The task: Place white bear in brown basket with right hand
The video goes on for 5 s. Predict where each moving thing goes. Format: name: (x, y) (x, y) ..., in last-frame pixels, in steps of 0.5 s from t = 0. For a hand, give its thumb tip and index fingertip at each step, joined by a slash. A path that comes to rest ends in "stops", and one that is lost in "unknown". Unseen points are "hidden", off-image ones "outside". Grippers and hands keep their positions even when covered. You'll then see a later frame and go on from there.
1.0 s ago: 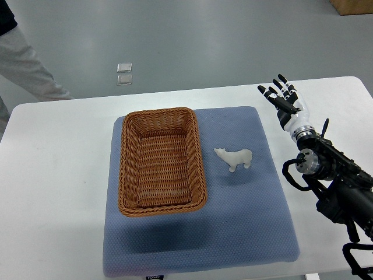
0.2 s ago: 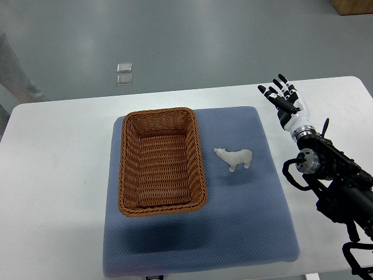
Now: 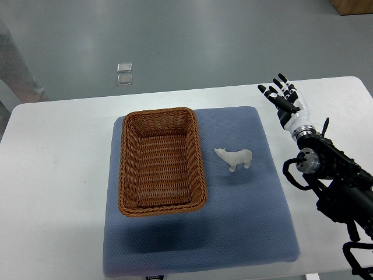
white and black robot hand: (266, 94)/(259, 86) (270, 87)/(263, 80) (275, 80)/(268, 73) (263, 96)/(250, 77) (252, 112)/(233, 80) (249, 136)/(218, 101) (254, 154)/(217, 126) (253, 164)/(219, 137) (251, 169)/(219, 142) (246, 171)/(219, 149) (241, 167)/(221, 150)

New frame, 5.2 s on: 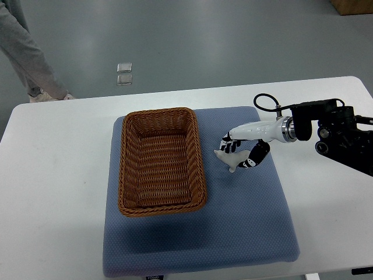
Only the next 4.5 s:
white toy bear: (234, 159) (234, 153) (211, 107) (180, 140) (149, 173) (155, 166) (159, 165) stops
white and black robot hand: (240, 166)/(221, 150) (238, 158)/(224, 145) (217, 112)/(202, 99) (187, 145)/(170, 134) (158, 177)/(138, 169) (164, 171)/(144, 164) (165, 170)/(133, 154) (193, 144)/(165, 128) (228, 111)/(210, 99) (263, 78)/(255, 71)

